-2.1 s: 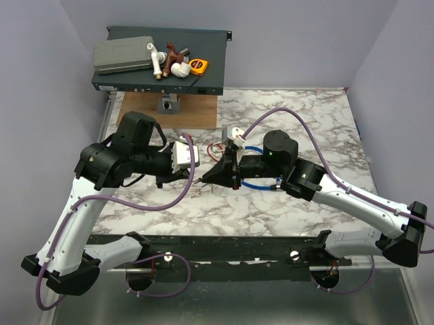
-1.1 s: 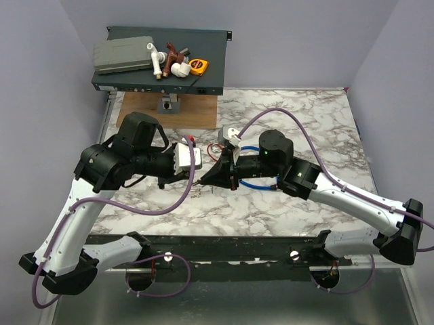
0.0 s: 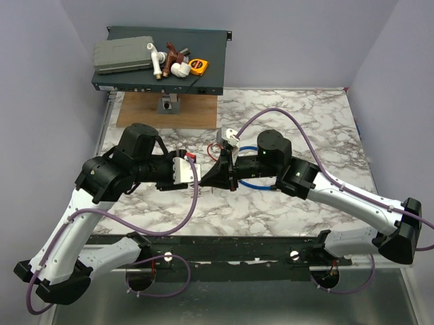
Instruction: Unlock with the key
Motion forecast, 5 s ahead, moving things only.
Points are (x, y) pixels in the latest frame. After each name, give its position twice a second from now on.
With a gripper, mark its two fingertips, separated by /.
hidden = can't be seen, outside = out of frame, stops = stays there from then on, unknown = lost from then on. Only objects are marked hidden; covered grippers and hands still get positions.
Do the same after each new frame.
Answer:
robot's left gripper: (188, 167)/(188, 181) (192, 170)/(191, 184) (192, 165)/(191, 177) (188, 182)/(188, 187) (192, 185)/(191, 189) (191, 186)/(191, 186) (192, 180)/(191, 188) (191, 186)/(191, 186) (191, 186)/(191, 187) (193, 184)/(193, 185) (197, 180)/(197, 180)
robot's right gripper: (199, 182)/(199, 182) (199, 183)/(199, 183) (199, 185)/(199, 185) (199, 182)/(199, 182) (199, 181)/(199, 181) (198, 180)/(198, 180) (198, 180)/(198, 180) (197, 179)/(197, 179) (197, 179)/(197, 179) (197, 182)/(198, 176) (199, 185)/(203, 166)

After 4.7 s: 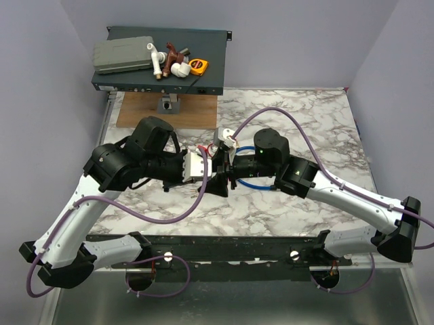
robot's left gripper: (197, 181)/(197, 182) (197, 180)/(197, 180) (196, 180)/(196, 180) (196, 178)/(196, 179) (195, 168)/(196, 188) (203, 178)/(203, 186) (200, 184)/(200, 185) stops
robot's right gripper: (198, 189)/(199, 172) (198, 181)/(204, 159) (197, 181)/(199, 167) (197, 176)/(197, 176) (202, 173)/(202, 173) (201, 173)/(201, 173) (199, 180)/(199, 179) (201, 192)/(201, 181) (206, 177)/(209, 164) (206, 180)/(210, 163) (205, 182)/(209, 165)

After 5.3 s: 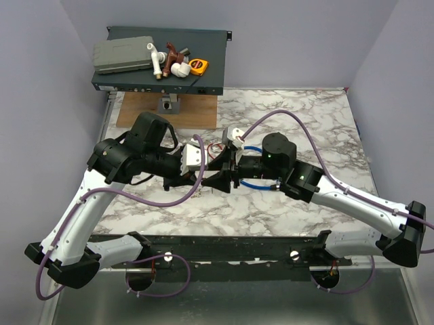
small silver keys: (203, 179) hidden hidden hidden hidden hidden hidden hidden hidden (218, 232) (220, 232)
robot's left gripper: (198, 183)/(198, 183) (199, 180)/(199, 180) (198, 165)/(200, 184) (201, 174)/(203, 189) (207, 180)/(207, 181) (206, 180)/(206, 181) (204, 171)/(205, 190) (206, 174)/(206, 177) (205, 174)/(205, 175) (201, 173)/(201, 174) (185, 169)/(189, 175)
robot's right gripper: (201, 182)/(203, 169) (202, 174)/(202, 173) (204, 174)/(204, 173) (202, 174)/(202, 174) (201, 170)/(201, 169) (201, 171)/(201, 170) (200, 171)/(200, 170) (199, 170)/(199, 169) (201, 174)/(202, 162) (207, 173)/(214, 156) (214, 205)/(223, 191)

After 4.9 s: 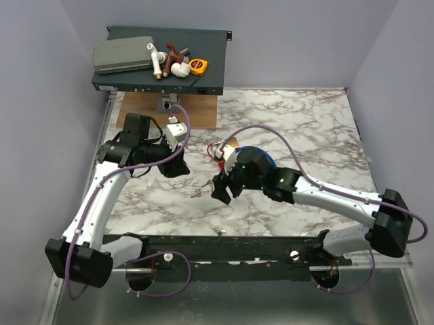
small silver keys: (220, 232) (220, 232) hidden (220, 236) (219, 234) (215, 225) (212, 219) stops
robot's left gripper: (187, 165)/(191, 171) (180, 169)/(184, 174) (175, 166)/(179, 170) (174, 162)/(178, 166) (173, 159)/(177, 163) (172, 163)/(176, 167) (184, 184)/(184, 194) (185, 180)/(186, 187) (182, 173)/(184, 180) stops
robot's right gripper: (211, 195)/(221, 181) (215, 229)/(220, 212) (214, 231)/(219, 218) (215, 233)/(220, 223) (214, 227)/(214, 226) (216, 218)/(216, 218) (204, 194)/(204, 194) (215, 218)/(222, 205) (213, 223)/(220, 212) (211, 220)/(215, 212) (212, 220)/(214, 216)

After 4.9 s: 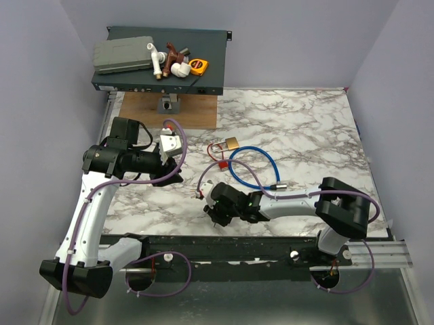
small silver keys: (214, 222) (214, 218) (213, 212) (207, 201) (206, 197) (206, 196) (205, 195) (202, 192) (199, 188) (201, 189) (202, 188)
robot's left gripper: (182, 171)/(184, 179) (181, 171)/(183, 178) (183, 172)/(184, 179) (193, 185)/(192, 197) (199, 182)/(199, 200) (200, 182)/(201, 196) (201, 187)/(201, 187) (197, 185)/(197, 185) (195, 178)/(195, 179) (200, 178)/(199, 178) (200, 176)/(200, 176)
robot's right gripper: (212, 220)/(214, 216) (213, 219)/(213, 219) (213, 210)/(213, 210) (202, 192)/(202, 192) (203, 191)/(203, 191) (203, 190)/(203, 190) (203, 189)/(203, 189) (201, 189)/(202, 186) (208, 178)/(214, 166) (207, 186)/(208, 176) (205, 185)/(204, 179)

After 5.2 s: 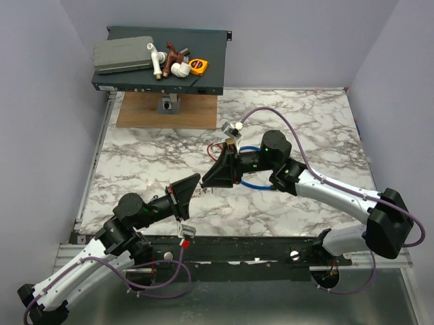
small silver keys: (203, 188) (204, 188) (213, 182) (228, 179) (248, 169) (260, 156) (263, 155) (267, 154) stops
red cable padlock: (218, 156) (218, 156) (218, 156) (218, 156) (218, 156) (218, 156) hidden hidden hidden (214, 167) (216, 169)
robot's left gripper: (201, 176)/(201, 176) (201, 174)/(201, 174) (202, 174)/(200, 173) (198, 137)/(197, 163) (211, 157)/(205, 181) (221, 149)/(211, 165) (223, 152)/(210, 165) (229, 162)/(217, 168) (224, 168)/(219, 171) (224, 179)/(219, 183) (222, 151)/(214, 162)
robot's right gripper: (203, 184)/(202, 180) (202, 183)/(202, 182) (210, 177)/(210, 177) (227, 170)/(227, 170) (248, 160)/(248, 160) (260, 148)/(260, 148) (266, 145)/(266, 145) stops

